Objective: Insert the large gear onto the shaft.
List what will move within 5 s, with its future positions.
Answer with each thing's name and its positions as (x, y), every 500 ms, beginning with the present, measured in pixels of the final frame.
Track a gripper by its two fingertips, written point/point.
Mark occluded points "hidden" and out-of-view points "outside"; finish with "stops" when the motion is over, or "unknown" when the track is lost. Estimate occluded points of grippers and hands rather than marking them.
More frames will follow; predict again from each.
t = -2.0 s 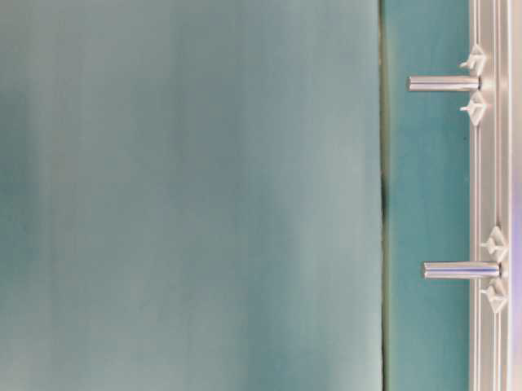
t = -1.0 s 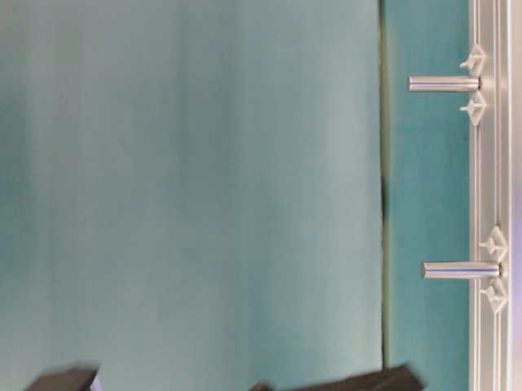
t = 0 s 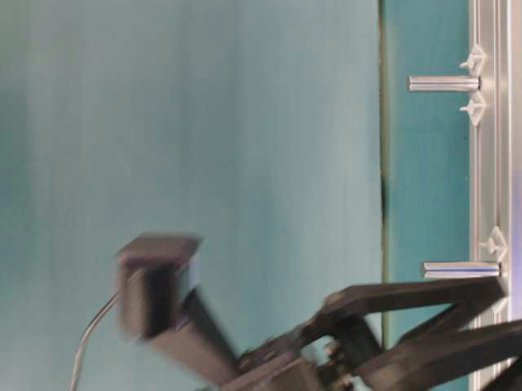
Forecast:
large blue gear: hidden hidden hidden hidden hidden hidden hidden (520, 248) (428, 188) (379, 125) (407, 83)
robot's left gripper: (467, 266)/outside outside outside outside outside outside outside (488, 226)/outside (360, 169)/(397, 189) (302, 106)/(333, 111) (343, 62)/(383, 60)

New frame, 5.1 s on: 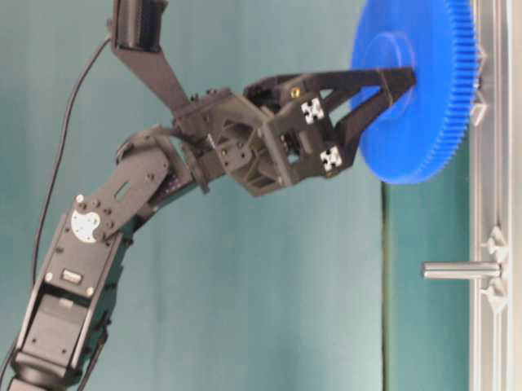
large blue gear: (414, 77) (414, 67) (413, 73) (411, 85) (412, 84) (412, 82) (413, 81) (412, 81) (410, 80) (435, 82) (466, 83)
robot's left gripper: (343, 57)/(382, 54) (344, 64)/(382, 61) (352, 78)/(389, 79) (358, 95)/(395, 99) (345, 67)/(380, 66) (347, 70)/(382, 68) (345, 71)/(383, 65) (346, 68)/(384, 63) (327, 63)/(365, 53) (351, 86)/(392, 80) (344, 81)/(384, 73)

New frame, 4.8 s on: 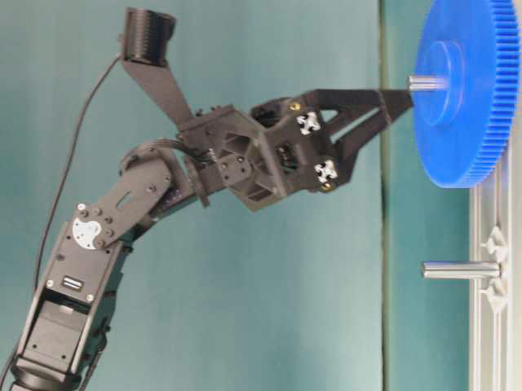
robot's left gripper: (348, 82)/(388, 74) (325, 101)/(361, 97) (270, 162)/(292, 165) (239, 233)/(251, 247) (237, 291)/(246, 314) (217, 330)/(222, 362) (200, 358)/outside (202, 375)/outside (207, 378)/outside (212, 380)/outside (206, 376)/outside

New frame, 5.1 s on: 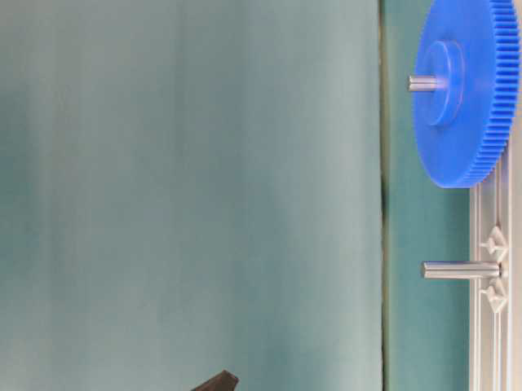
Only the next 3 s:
robot's left gripper: (199, 371)/outside (205, 374)/outside (214, 377)/outside (221, 376)/outside (233, 380)/outside (231, 379)/outside (242, 384)/outside

